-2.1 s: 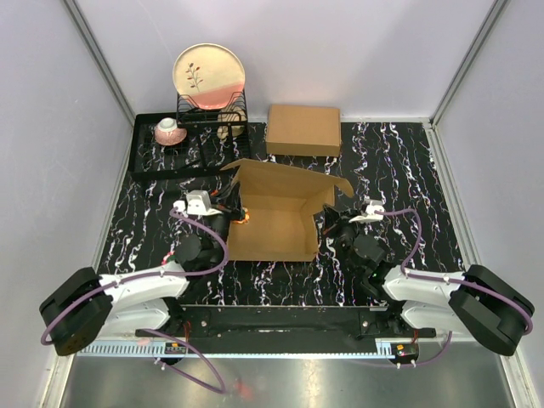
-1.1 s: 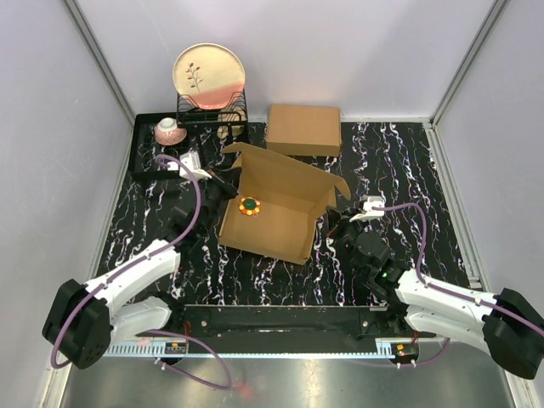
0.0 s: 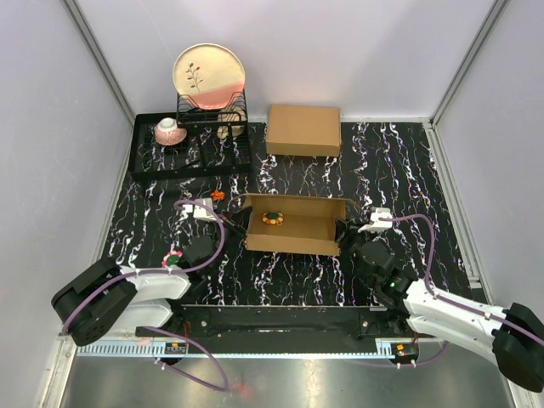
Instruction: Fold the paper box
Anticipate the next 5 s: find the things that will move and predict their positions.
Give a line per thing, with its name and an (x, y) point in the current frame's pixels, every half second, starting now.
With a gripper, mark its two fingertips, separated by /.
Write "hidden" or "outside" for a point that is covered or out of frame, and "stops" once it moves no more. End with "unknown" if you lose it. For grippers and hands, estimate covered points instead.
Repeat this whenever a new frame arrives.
robot's left gripper: (250, 206)/(251, 206) (249, 214)/(249, 214) (249, 226)/(252, 226) (246, 237)/(252, 238) (238, 234)/(245, 235) (237, 220)/(252, 218) (254, 220)/(265, 217) (228, 216)/(245, 211) (243, 226)/(243, 226) (235, 229)/(237, 228) (231, 224)/(232, 224)
robot's right gripper: (337, 218)/(343, 218) (347, 218)/(358, 219) (343, 205)/(356, 205) (312, 221)/(318, 220) (312, 225)/(318, 225) (314, 227)/(322, 227) (317, 229)/(324, 229) stops

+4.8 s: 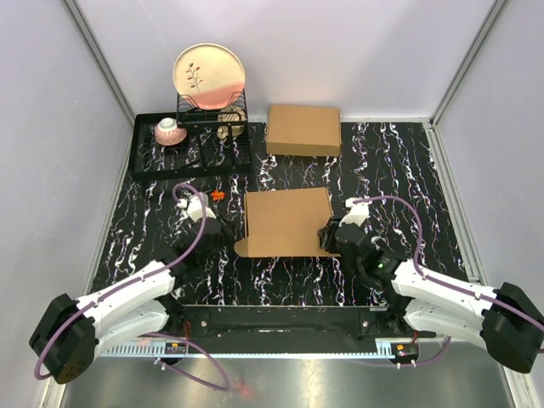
brown cardboard box: (288, 224) (289, 224) (296, 225) (297, 227) (299, 227) (294, 225) (288, 226) (286, 227) (287, 224) (288, 221) (290, 216)
robot's left gripper: (230, 225)/(233, 223) (252, 228)/(252, 228) (230, 215)/(232, 214) (275, 227)/(276, 227) (274, 227)/(274, 227) (267, 226)/(267, 226) (250, 222)/(258, 220) (229, 220)/(242, 215) (234, 218)/(245, 214) (247, 212)/(247, 212) (249, 208)/(249, 208)
robot's right gripper: (319, 231)/(328, 231) (318, 231)/(326, 231) (318, 232)/(326, 232) (316, 234)/(325, 234) (341, 208)/(357, 213) (322, 221)/(327, 222) (324, 211)/(336, 213) (327, 210)/(342, 213) (325, 216)/(336, 218) (325, 213)/(329, 214) (326, 208)/(330, 209)

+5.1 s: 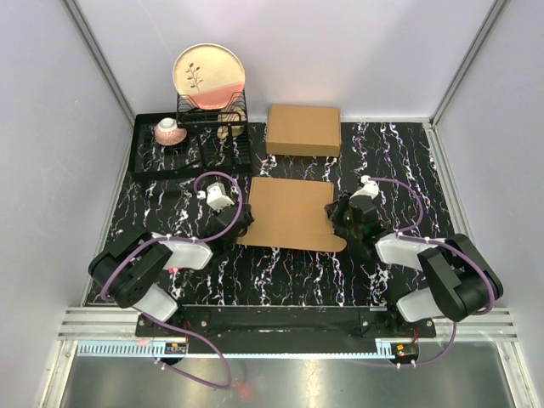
brown cardboard box: (290, 215) (291, 218) (291, 231) (293, 229) (292, 229) (294, 229) (293, 229) (289, 224) (286, 223) (286, 223) (301, 206)
robot's left gripper: (249, 208)/(250, 208) (247, 212)/(249, 212) (239, 217)/(250, 214) (250, 219)/(256, 217) (229, 198)/(237, 195) (268, 268)/(269, 268) (278, 274)/(278, 274) (261, 248)/(262, 248) (236, 231)/(239, 230) (238, 239)/(241, 238) (240, 239)/(243, 238)
robot's right gripper: (326, 208)/(330, 209) (326, 211)/(332, 213) (326, 219)/(339, 222) (327, 224)/(335, 226) (329, 194)/(344, 197) (323, 181)/(327, 182) (325, 196)/(330, 197) (335, 213)/(340, 214) (334, 209)/(338, 210) (320, 206)/(320, 206) (323, 201)/(323, 201)

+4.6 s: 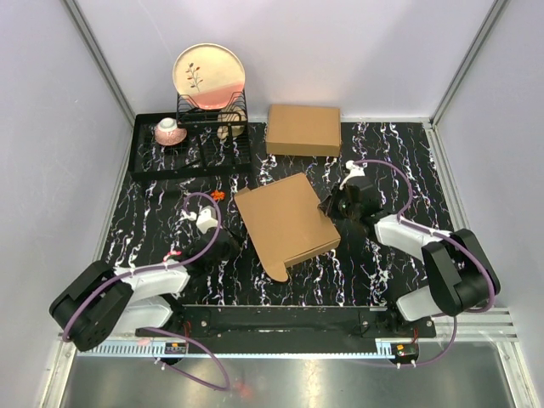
brown cardboard box: (286, 223) (305, 202) (322, 190) (309, 188) (314, 189) (316, 189) (315, 189) (313, 191) (308, 196) (305, 204) (302, 212)
robot's left gripper: (239, 239)/(241, 238) (240, 239)/(243, 238) (244, 235)/(246, 234) (260, 219)/(263, 217) (272, 211)/(276, 210) (265, 201)/(269, 199) (256, 202)/(260, 200) (257, 206)/(260, 204) (257, 207)/(261, 205) (247, 205)/(251, 203) (239, 208)/(243, 206)
robot's right gripper: (320, 206)/(320, 206) (325, 199)/(325, 199) (332, 211)/(332, 211) (335, 215)/(335, 215) (343, 207)/(343, 207) (347, 154)/(347, 154) (328, 144)/(328, 144) (308, 153)/(308, 153) (323, 149)/(323, 149) (301, 161)/(301, 161) (290, 173)/(290, 173)

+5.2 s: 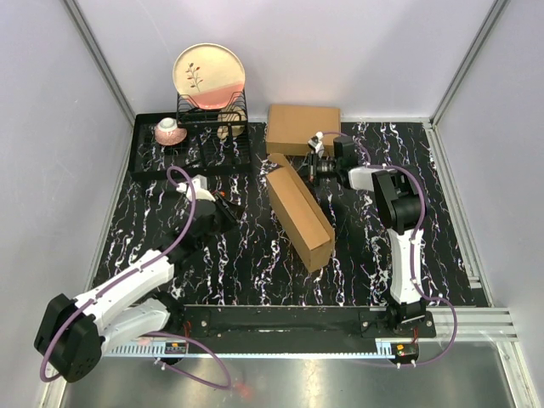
brown cardboard box: (300, 216) (296, 221) (292, 226) (286, 232) stops
robot's left gripper: (238, 210)/(243, 208) (237, 214)/(241, 212) (223, 217)/(229, 213) (209, 224)/(216, 218) (211, 220)/(217, 213) (199, 201)/(212, 189) (213, 167)/(233, 171) (239, 176)/(250, 190) (242, 180)/(249, 188) (236, 172)/(247, 183) (241, 174)/(250, 183)
robot's right gripper: (286, 184)/(286, 184) (289, 212)/(289, 212) (286, 225)/(286, 225) (287, 231)/(287, 231) (287, 224)/(288, 224) (336, 180)/(339, 183) (364, 172)/(370, 175) (362, 190)/(368, 193) (358, 193)/(364, 195) stops

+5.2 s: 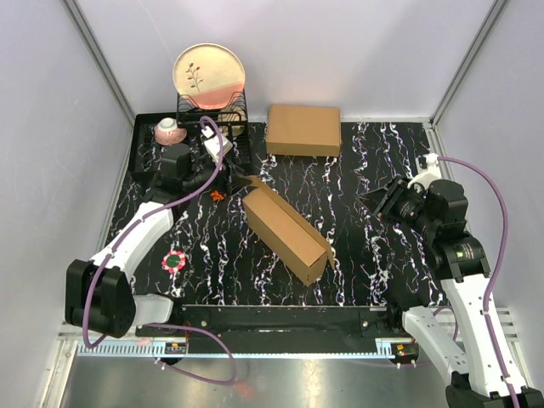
brown cardboard box: (286, 231) (288, 230) (293, 227) (294, 224) (296, 210) (297, 196) (298, 194) stops
robot's left gripper: (244, 171)/(251, 179) (250, 176)/(251, 177) (250, 184)/(250, 184) (250, 185)/(250, 185) (244, 184)/(244, 184) (241, 184)/(241, 184) (246, 178)/(246, 178) stops
robot's right gripper: (359, 196)/(364, 198) (360, 194)/(365, 196) (358, 194)/(363, 195) (357, 192)/(363, 193) (351, 203)/(364, 204) (356, 206)/(368, 207) (355, 175)/(369, 175) (354, 173)/(367, 172) (353, 175)/(362, 175) (352, 173)/(353, 173) (349, 174)/(349, 174)

